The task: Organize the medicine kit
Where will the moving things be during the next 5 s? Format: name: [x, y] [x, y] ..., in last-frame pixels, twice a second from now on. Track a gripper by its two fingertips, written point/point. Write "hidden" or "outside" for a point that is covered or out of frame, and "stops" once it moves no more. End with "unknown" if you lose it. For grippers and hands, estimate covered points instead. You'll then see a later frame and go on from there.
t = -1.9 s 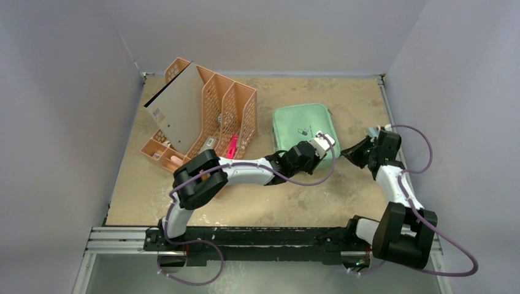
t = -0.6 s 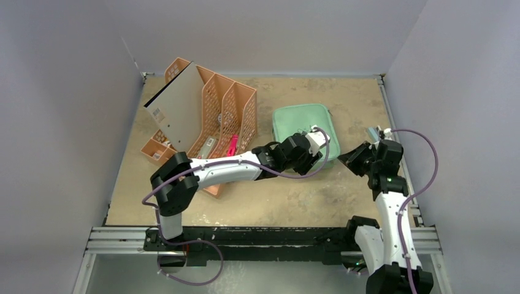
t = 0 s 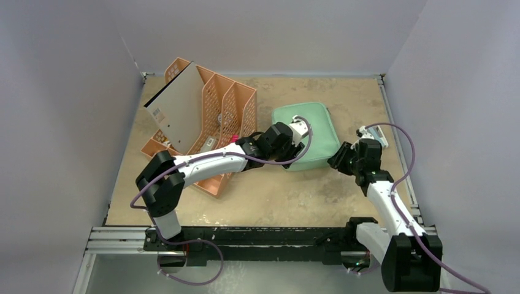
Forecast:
mint green medicine case: [307, 136] [305, 133] [303, 131] [303, 131] [302, 130] [301, 129] [303, 128] [305, 128] [308, 129] [313, 130] [317, 128]
robot's left gripper: [286, 152]/[294, 159] [285, 155]/[292, 161] [288, 153]/[294, 160] [293, 150]/[299, 158] [297, 150]/[301, 159] [298, 149]/[301, 156] [299, 149]/[302, 155] [303, 149]/[305, 154] [300, 149]/[305, 158] [301, 150]/[302, 163] [303, 147]/[303, 155]
robot's right gripper: [329, 160]/[335, 162] [326, 153]/[332, 153] [329, 149]/[336, 147] [327, 151]/[333, 149] [328, 147]/[333, 145] [330, 145]/[330, 145] [328, 147]/[328, 147] [315, 153]/[315, 153] [319, 155]/[319, 155] [331, 155]/[331, 155] [336, 153]/[336, 153]

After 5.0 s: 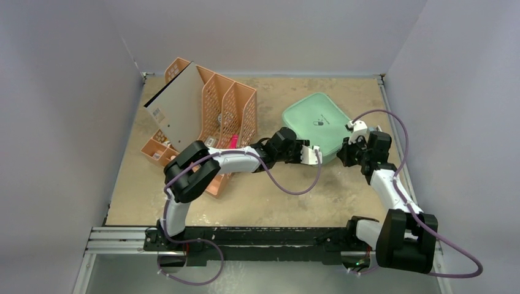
robot's left gripper: [303, 147]/[303, 154] [305, 148]/[306, 154] [305, 148]/[306, 154] [305, 147]/[307, 152] [307, 161]/[309, 168] [300, 158]/[305, 166] [305, 158]/[311, 167] [308, 161]/[316, 169] [307, 155]/[318, 163] [309, 150]/[320, 156] [312, 152]/[313, 153]
robot's right gripper: [336, 153]/[336, 153] [330, 154]/[330, 154] [319, 156]/[319, 156] [315, 154]/[315, 154] [313, 154]/[313, 154] [305, 165]/[307, 166] [314, 153]/[322, 159] [331, 147]/[340, 156] [332, 145]/[339, 153] [331, 145]/[335, 151] [330, 145]/[332, 149]

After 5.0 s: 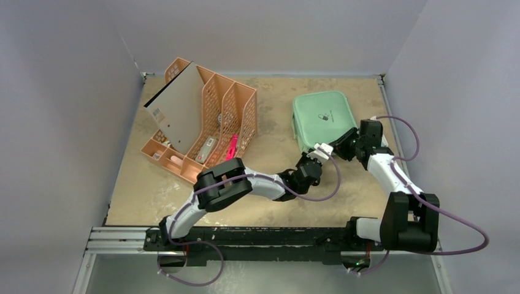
mint green medicine case: [325, 123] [323, 128] [322, 132] stops
robot's left gripper: [312, 153]/[312, 153] [306, 157]/[306, 157] [295, 162]/[295, 163] [294, 165]/[303, 171] [310, 164]/[324, 173] [306, 163]/[319, 169] [311, 164]/[312, 164] stops
robot's right gripper: [329, 146]/[332, 149] [329, 152]/[331, 154] [328, 157]/[330, 159] [328, 158]/[330, 160] [328, 159]/[329, 161] [328, 159]/[329, 161] [328, 159]/[330, 161] [323, 160]/[328, 165] [320, 159]/[324, 164] [323, 153]/[327, 159] [319, 156]/[321, 159]

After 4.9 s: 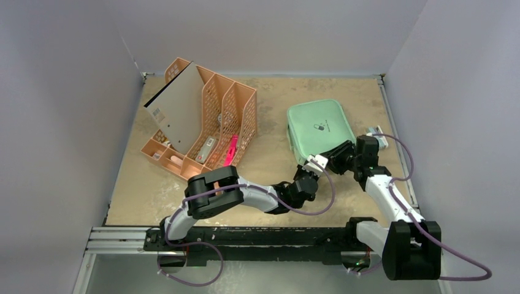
robot's left gripper: [312, 165]/[313, 166] [309, 167]/[310, 167] [307, 170]/[308, 170] [307, 171]/[307, 171] [305, 168]/[305, 169] [303, 169]/[304, 169] [297, 169]/[298, 169] [283, 156]/[284, 156] [298, 169]/[305, 176] [307, 171]/[320, 182] [309, 168]/[318, 174]
robot's right gripper: [320, 155]/[322, 160] [320, 159]/[320, 159] [321, 162]/[321, 162] [321, 161]/[326, 166] [321, 156]/[325, 162] [320, 159]/[321, 161] [322, 162]/[322, 162] [336, 163]/[336, 163] stops

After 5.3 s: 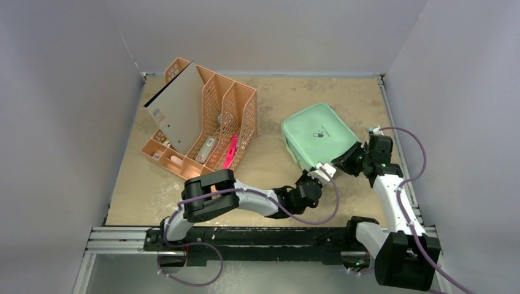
mint green medicine case: [321, 140] [321, 138] [321, 138] [316, 139] [317, 140] [318, 141] [319, 142] [319, 144] [319, 144] [314, 145] [308, 147]
robot's left gripper: [314, 171]/[314, 171] [315, 172]/[316, 172] [317, 173]/[318, 174] [307, 173]/[307, 173] [296, 161]/[297, 161] [294, 157]/[294, 157] [299, 159]/[300, 159] [301, 162]/[302, 162] [300, 163]/[300, 164] [299, 164]/[299, 165] [295, 170]/[296, 170]
robot's right gripper: [332, 161]/[334, 163] [322, 158]/[329, 166] [323, 166]/[324, 168] [322, 170]/[322, 170] [329, 169]/[329, 169] [342, 162]/[344, 164] [330, 151]/[335, 160] [317, 156]/[321, 166] [317, 158]/[320, 169] [319, 163]/[322, 175] [323, 169]/[323, 169]

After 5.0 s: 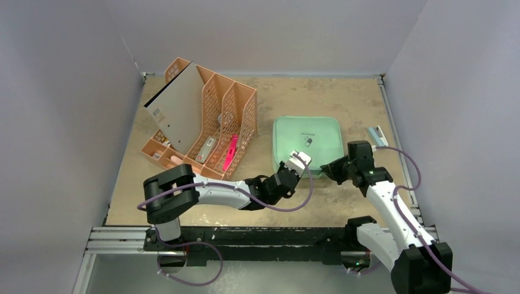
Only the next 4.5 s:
robot's left gripper: [295, 170]/[296, 170] [291, 174]/[292, 174] [287, 173]/[287, 173] [285, 168]/[286, 168] [287, 166]/[288, 167] [287, 168]/[287, 168] [287, 168]/[288, 169] [286, 169]/[287, 169] [279, 164]/[280, 164] [271, 155]/[272, 156]
robot's right gripper: [324, 169]/[324, 169] [332, 167]/[332, 167] [336, 164]/[336, 164] [341, 160]/[341, 160] [342, 152]/[348, 157] [322, 162]/[328, 169] [308, 161]/[313, 169] [313, 168]/[313, 168] [324, 173]/[324, 173] [330, 175]/[331, 175]

